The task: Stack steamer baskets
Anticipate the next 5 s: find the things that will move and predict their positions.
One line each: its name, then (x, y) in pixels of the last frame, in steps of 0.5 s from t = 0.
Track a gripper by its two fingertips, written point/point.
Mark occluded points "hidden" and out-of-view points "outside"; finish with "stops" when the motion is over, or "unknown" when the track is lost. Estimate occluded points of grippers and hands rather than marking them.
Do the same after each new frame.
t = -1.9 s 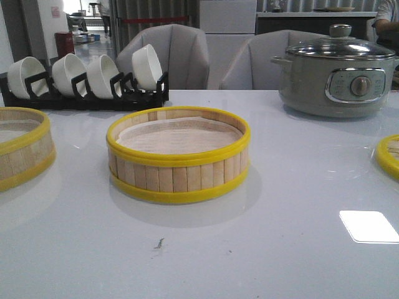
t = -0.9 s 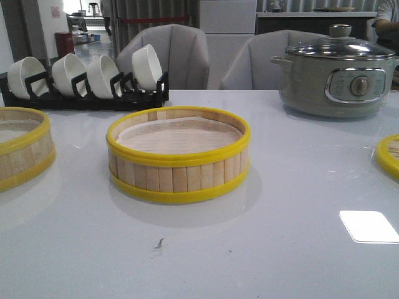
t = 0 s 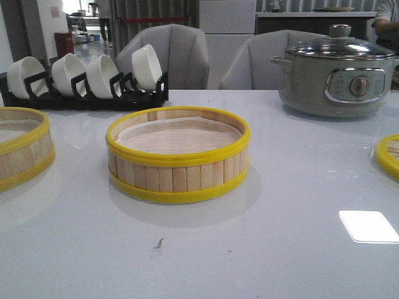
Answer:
left gripper: outside outside outside outside outside outside outside outside outside (18, 85)/(26, 85) (18, 119)/(40, 124)

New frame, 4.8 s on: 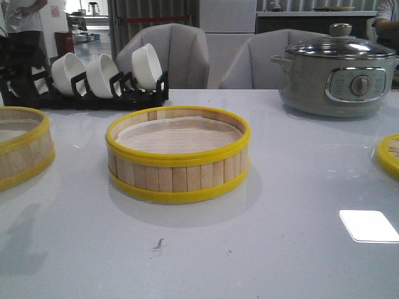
bamboo steamer basket with yellow rims: (22, 148) (22, 148) (21, 146) (94, 79) (178, 111) (183, 115) (183, 115) (180, 115) (179, 115) (179, 116) (178, 120)
left gripper: (24, 104)/(34, 107) (10, 140)/(48, 150) (39, 135)/(50, 138) (152, 57)/(164, 58) (243, 110)/(254, 112) (251, 121)/(262, 123) (251, 121)/(261, 123) (246, 117)/(257, 118) (246, 117)/(257, 119) (245, 117)/(256, 119) (240, 117)/(255, 120)

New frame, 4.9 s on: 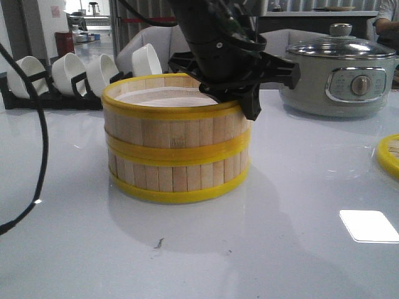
left gripper: (243, 118)/(254, 120) (228, 114)/(259, 122) (235, 76)/(273, 81) outside outside outside outside outside outside outside outside

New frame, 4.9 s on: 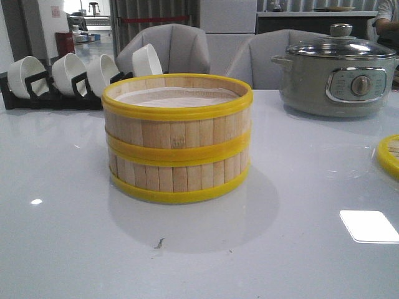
woven steamer lid with yellow rim: (390, 156) (390, 156) (390, 156) (390, 156) (390, 156) (390, 156) (390, 156) (390, 156) (390, 156) (384, 147) (350, 72)

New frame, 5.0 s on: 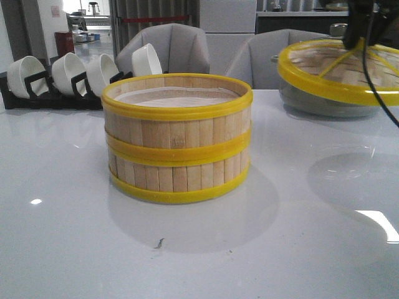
woven steamer lid with yellow rim: (350, 72) (249, 50) (184, 82) (178, 86) stops
right gripper: (350, 49)/(369, 45) (242, 24)/(261, 20) (175, 57)/(193, 53) (168, 61)/(187, 57) (167, 64)/(185, 59) (162, 43)/(186, 38) outside outside outside outside outside

